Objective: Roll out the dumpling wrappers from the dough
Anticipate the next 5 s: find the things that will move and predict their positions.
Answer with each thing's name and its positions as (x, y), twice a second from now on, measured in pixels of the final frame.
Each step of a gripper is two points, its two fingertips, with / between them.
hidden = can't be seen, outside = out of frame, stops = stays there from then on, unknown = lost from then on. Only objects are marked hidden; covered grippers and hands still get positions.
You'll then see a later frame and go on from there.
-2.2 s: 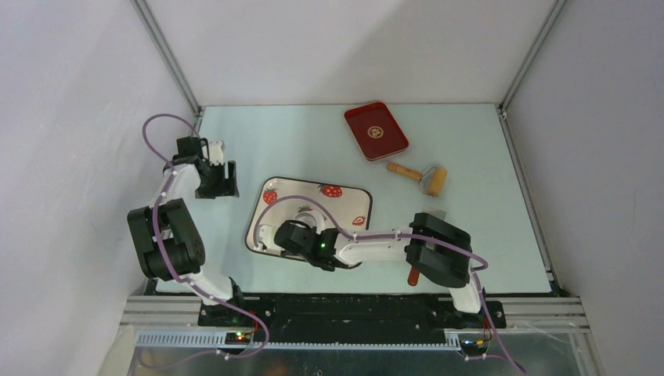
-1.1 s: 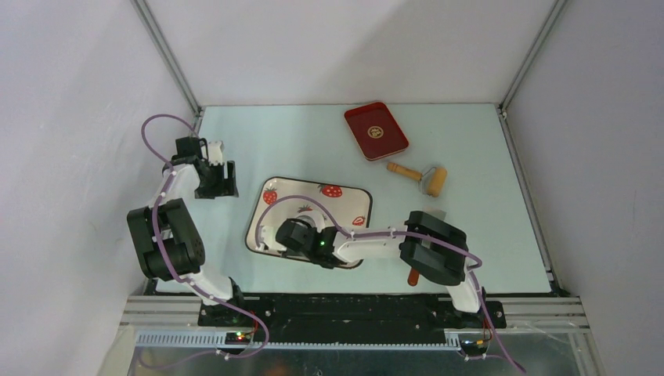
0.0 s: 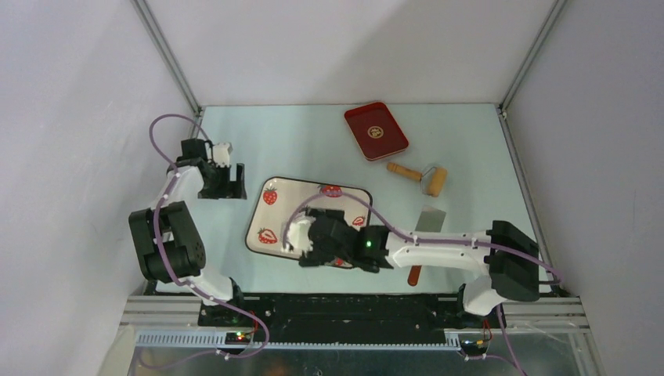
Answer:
strawberry-print tray: (309, 222) (309, 218) (311, 203) (319, 192) (328, 181) stops
metal ring cutter: (305, 223) (305, 220) (307, 207) (315, 196) (325, 184) stops
flat white dough: (306, 225) (306, 222) (308, 210) (316, 198) (325, 186) stops
small red tray: (376, 131) (376, 131) (376, 131) (379, 129) (384, 128) (384, 128) (384, 128) (387, 131) (392, 136) stops
robot's left gripper: (220, 197)/(246, 197) (228, 199)/(254, 202) (236, 201)/(260, 205) (258, 189)/(263, 189) (271, 169)/(285, 171) (269, 161)/(292, 165) (266, 158)/(288, 166) (263, 157)/(286, 165) (265, 159)/(288, 167) (277, 157)/(298, 165) (308, 165)/(316, 167)
robot's right gripper: (318, 246)/(321, 216) (330, 270)/(333, 241) (341, 238)/(352, 212) (353, 219)/(367, 196) (362, 210)/(379, 189) (376, 154)/(399, 136) (405, 115)/(421, 110) (410, 137)/(420, 131) (417, 157)/(427, 149) (371, 122)/(379, 117) (342, 165)/(345, 164)

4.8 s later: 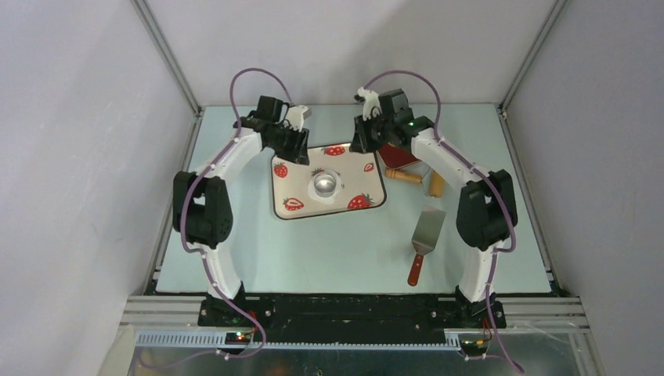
robot's left gripper: (301, 160)/(309, 163) (308, 175)/(318, 177) (314, 177)/(320, 178) (314, 180)/(319, 181) stops
robot's right gripper: (350, 149)/(352, 148) (333, 174)/(338, 173) (335, 182)/(338, 182) (335, 184)/(337, 184) (334, 184)/(336, 184) (334, 183)/(334, 183) stops

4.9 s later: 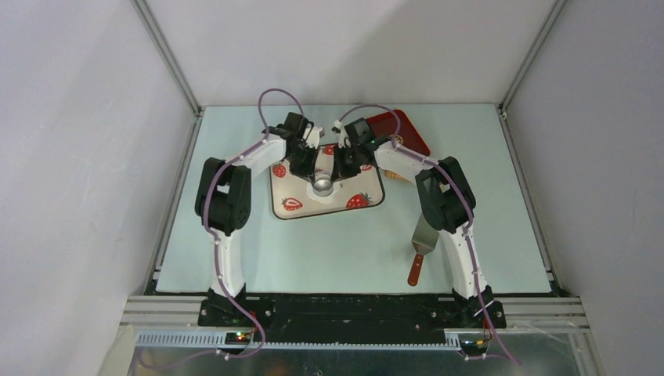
robot's left gripper: (315, 182)/(315, 182) (313, 181)/(313, 181) (313, 181)/(313, 181) (313, 181)/(313, 181) (313, 181)/(313, 181) (311, 181)/(314, 182) (307, 180)/(317, 182) (296, 174)/(319, 178) (258, 168)/(282, 167) (266, 180)/(283, 179) (276, 183)/(287, 180)
robot's right gripper: (332, 181)/(332, 181) (331, 181)/(331, 181) (330, 181)/(330, 181) (329, 181)/(331, 181) (328, 183)/(330, 182) (328, 182)/(330, 182) (325, 186)/(332, 184) (324, 177)/(341, 171) (313, 176)/(330, 157) (315, 190)/(329, 171) (316, 188)/(331, 170)

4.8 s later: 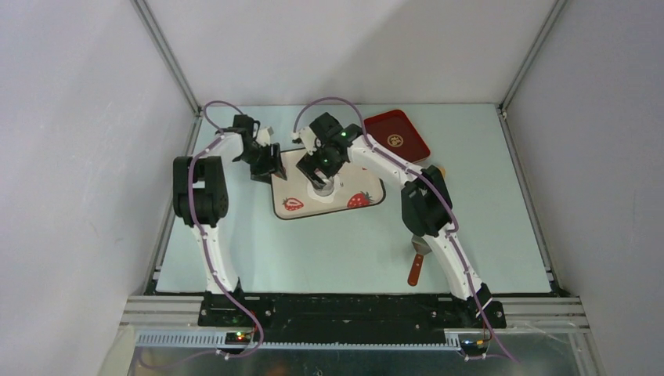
strawberry-print tray: (327, 181) (332, 181) (336, 181) stops
flat white dough: (324, 187) (328, 187) (332, 187) stops
robot's left gripper: (273, 182)/(287, 179) (280, 183)/(284, 182) (284, 181)/(284, 181) stops
robot's right gripper: (316, 188)/(331, 170) (320, 189)/(334, 172) (325, 187)/(339, 172) (326, 188)/(339, 175) (327, 187)/(341, 175) (330, 189)/(344, 177) (330, 188)/(345, 177) (335, 193)/(350, 177) (335, 194)/(347, 181) stops

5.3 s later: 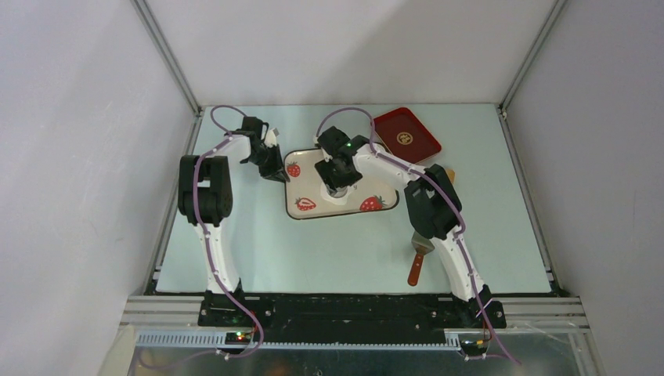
robot's right gripper: (334, 193)/(349, 185) (336, 194)/(349, 185) (340, 197)/(350, 188) (339, 193)/(354, 179) (325, 177)/(343, 162) (330, 195)/(343, 183) (330, 195)/(344, 183) (332, 196)/(345, 184) (334, 199)/(345, 186) stops

